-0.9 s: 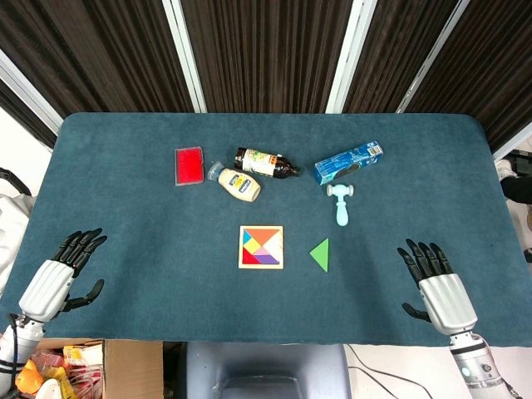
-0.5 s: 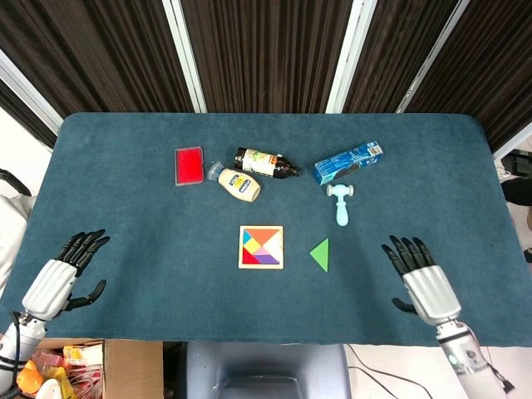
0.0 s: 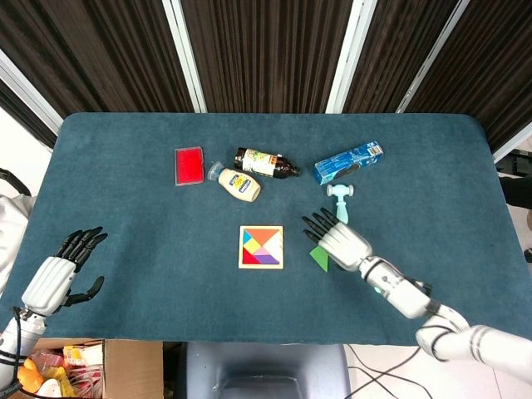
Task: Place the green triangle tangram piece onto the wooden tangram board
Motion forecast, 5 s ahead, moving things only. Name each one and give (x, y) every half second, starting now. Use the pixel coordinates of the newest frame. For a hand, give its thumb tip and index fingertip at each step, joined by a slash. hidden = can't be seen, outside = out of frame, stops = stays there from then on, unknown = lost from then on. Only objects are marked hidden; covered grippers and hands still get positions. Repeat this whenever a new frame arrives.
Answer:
green triangle tangram piece: (321, 254) (321, 254) (321, 254) (318, 254) (305, 238) hidden hidden hidden hidden hidden hidden
left robot hand: (102, 278)/(107, 234) (99, 277)/(103, 234) (96, 276)/(100, 233) (96, 275)/(99, 232) (95, 274)/(97, 231) (91, 276)/(93, 232) stops
right robot hand: (317, 254)/(303, 231) (310, 249)/(297, 225) (309, 249)/(295, 226) (308, 246)/(294, 224) (295, 229)/(283, 206) (265, 232)/(252, 207) (261, 237)/(247, 212) (259, 240)/(245, 215) (259, 242)/(245, 218) stops

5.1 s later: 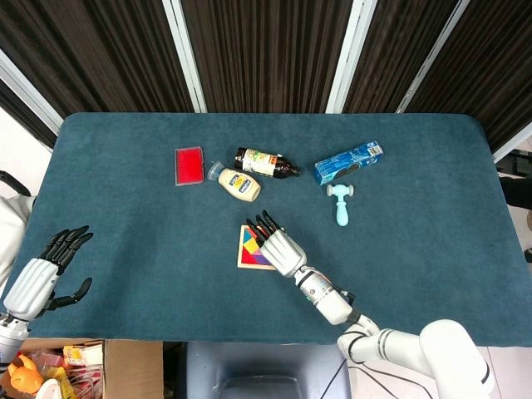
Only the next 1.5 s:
right robot hand: (260, 244)/(247, 219) (267, 237)/(257, 212) (269, 238)/(259, 214) (270, 241)/(261, 219)

